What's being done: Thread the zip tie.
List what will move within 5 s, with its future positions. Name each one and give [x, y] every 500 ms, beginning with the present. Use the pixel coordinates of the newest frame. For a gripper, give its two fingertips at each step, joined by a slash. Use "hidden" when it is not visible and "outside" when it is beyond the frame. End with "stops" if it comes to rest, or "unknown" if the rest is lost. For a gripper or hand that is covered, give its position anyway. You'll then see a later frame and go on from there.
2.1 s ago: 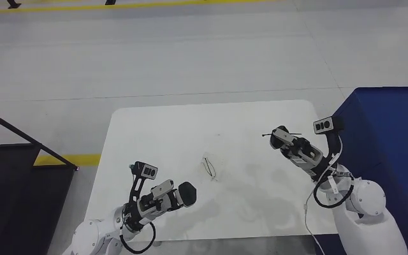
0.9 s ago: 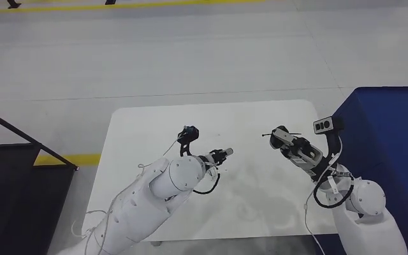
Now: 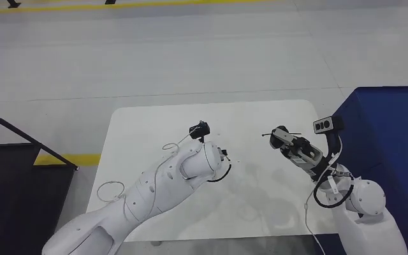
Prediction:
robot's left gripper: [212, 156]/[225, 152] [213, 156]/[217, 155] [207, 160]/[214, 158] [207, 157]/[214, 155] [210, 156]/[216, 154] [205, 157]/[211, 155] [203, 156]/[212, 154] [198, 157]/[207, 155] [203, 160]/[207, 159] [208, 157]/[209, 157] [210, 146]/[210, 146]

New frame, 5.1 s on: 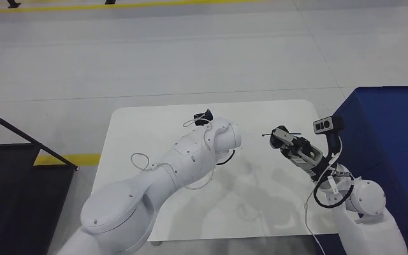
black zip tie: [282, 134] [283, 133] [289, 127] [298, 123] [292, 130] [283, 142] [277, 153] [270, 166] [265, 177] [265, 178] [268, 177]
black zip tie: hidden hidden hidden hidden [222, 142] [229, 130] [234, 133] [236, 139] [235, 145] [241, 150] [254, 158]
robot's left gripper: [210, 146]/[210, 146] [210, 146]/[210, 146] [219, 142]/[220, 142] [213, 143]/[213, 143] [223, 139]/[223, 139] [228, 125]/[228, 125] [233, 127]/[234, 127] [238, 133]/[238, 133] [236, 140]/[236, 141] [234, 140]/[234, 140] [255, 153]/[255, 153]
robot's right gripper: [273, 130]/[272, 130] [273, 130]/[272, 130] [287, 118]/[287, 118] [290, 118]/[290, 118] [282, 125]/[282, 125] [273, 139]/[273, 140] [268, 146]/[268, 146] [269, 164]/[269, 164] [260, 175]/[260, 175] [262, 176]/[261, 176] [264, 174]/[264, 175]

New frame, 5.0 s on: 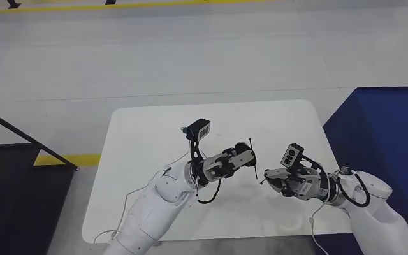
black zip tie: [254, 158] [257, 164] [257, 165] [256, 164] [256, 163] [254, 162] [252, 162] [254, 166] [259, 169] [258, 167] [256, 165]
robot's left gripper: [255, 153]/[255, 153] [258, 158]/[258, 159] [258, 160]/[258, 160] [257, 159]/[257, 160] [257, 159]/[257, 160] [256, 158]/[256, 159] [252, 156]/[252, 157] [256, 162]/[256, 162] [259, 166]/[259, 167] [260, 166]/[260, 167] [258, 162]/[258, 163]

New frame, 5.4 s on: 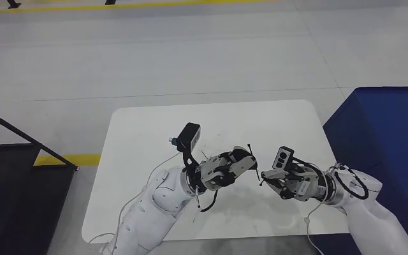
black zip tie: [265, 177] [265, 177] [265, 178] [268, 175] [266, 175] [263, 174] [260, 174] [272, 157] [278, 143] [272, 141] [268, 140]
black zip tie: [254, 163] [256, 165] [257, 168] [258, 170] [256, 173] [255, 175] [253, 171] [268, 147] [274, 132] [266, 130] [262, 129]
robot's left gripper: [256, 159]/[256, 159] [257, 162]/[257, 162] [258, 164]/[258, 165] [259, 168]/[259, 169] [258, 175]/[258, 175] [257, 176]/[257, 176] [256, 170]/[256, 178] [242, 137]/[231, 200] [249, 143]/[232, 137] [259, 152]/[225, 133] [257, 143]/[246, 137]
robot's right gripper: [262, 176]/[262, 176] [262, 176]/[262, 176] [261, 176]/[261, 176] [265, 173]/[265, 173] [264, 172]/[264, 172] [260, 172]/[260, 172] [258, 171]/[258, 171] [257, 168]/[257, 168] [280, 140]/[280, 141] [277, 132]/[276, 132] [266, 137]/[265, 137]

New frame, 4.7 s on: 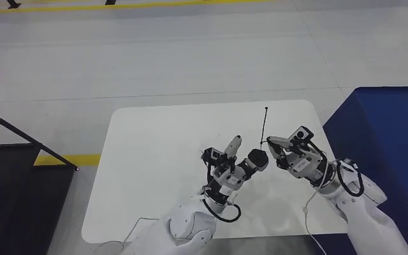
black zip tie: [270, 140] [268, 140] [265, 141] [263, 138] [272, 129] [288, 119] [282, 122] [275, 125] [264, 131] [258, 134] [257, 117]
black zip tie: [263, 129] [261, 129] [261, 128] [256, 127] [262, 136] [273, 142] [267, 138] [261, 136] [254, 147] [250, 156] [251, 140]
robot's left gripper: [265, 153]/[236, 136] [258, 144]/[247, 138] [257, 143]/[252, 140] [254, 141]/[253, 141] [260, 145]/[260, 145] [267, 152]/[267, 151] [267, 154]/[266, 154] [258, 146]/[257, 145] [206, 115]/[155, 113] [173, 105]/[122, 110] [172, 105]/[122, 110]
robot's right gripper: [267, 137]/[267, 137] [265, 138]/[265, 138] [262, 138]/[262, 139] [260, 136]/[260, 137] [271, 125]/[271, 126] [288, 115]/[287, 115] [289, 114]/[288, 115] [276, 122]/[275, 123] [281, 117]/[280, 118] [255, 132]/[254, 132] [230, 160]/[230, 161]

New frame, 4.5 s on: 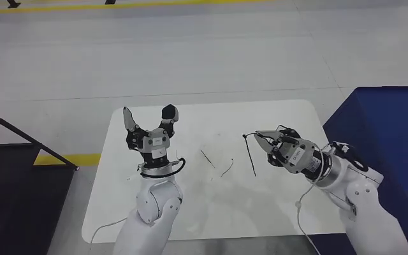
black zip tie: [258, 134] [257, 117] [238, 125] [219, 140] [210, 144] [204, 146] stops
black zip tie: [250, 156] [251, 140] [233, 142] [216, 153] [213, 154] [214, 150] stops
robot's right gripper: [255, 132]/[254, 132] [230, 160]/[230, 161] [236, 119]/[236, 119] [216, 142]/[216, 143] [215, 123]/[213, 151] [249, 121]/[238, 137] [260, 120]/[237, 150] [267, 117]/[237, 155] stops

